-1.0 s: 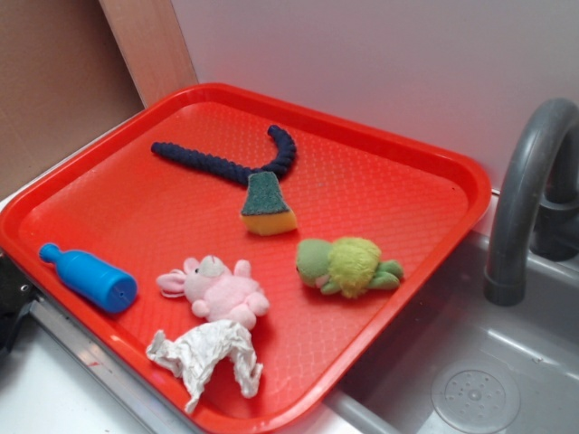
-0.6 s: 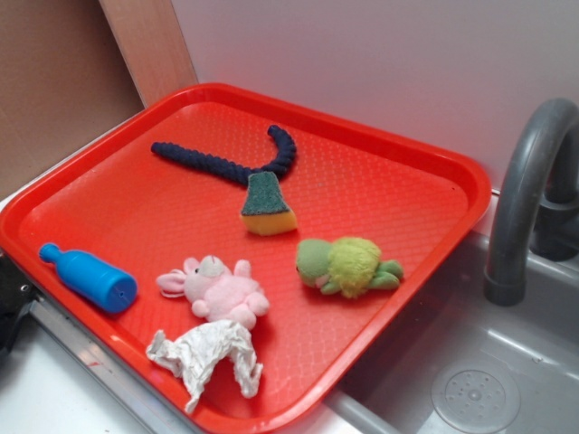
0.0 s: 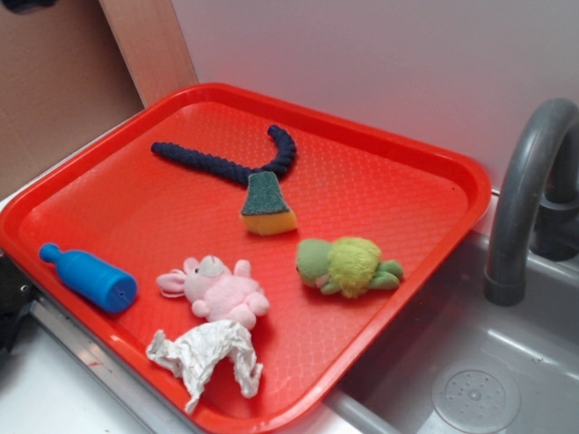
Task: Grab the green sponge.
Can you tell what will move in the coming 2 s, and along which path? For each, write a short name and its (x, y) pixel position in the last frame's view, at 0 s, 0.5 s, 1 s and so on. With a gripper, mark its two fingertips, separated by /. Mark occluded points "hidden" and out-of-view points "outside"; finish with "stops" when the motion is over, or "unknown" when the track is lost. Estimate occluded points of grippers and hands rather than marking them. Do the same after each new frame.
green and yellow sponge: (268, 205) (268, 205) (268, 205) (268, 205) (247, 203)
robot's right gripper: outside/(41, 8) (107, 90)/(169, 71) (196, 164)/(256, 147) (238, 200)/(297, 185) (240, 198)/(284, 193)

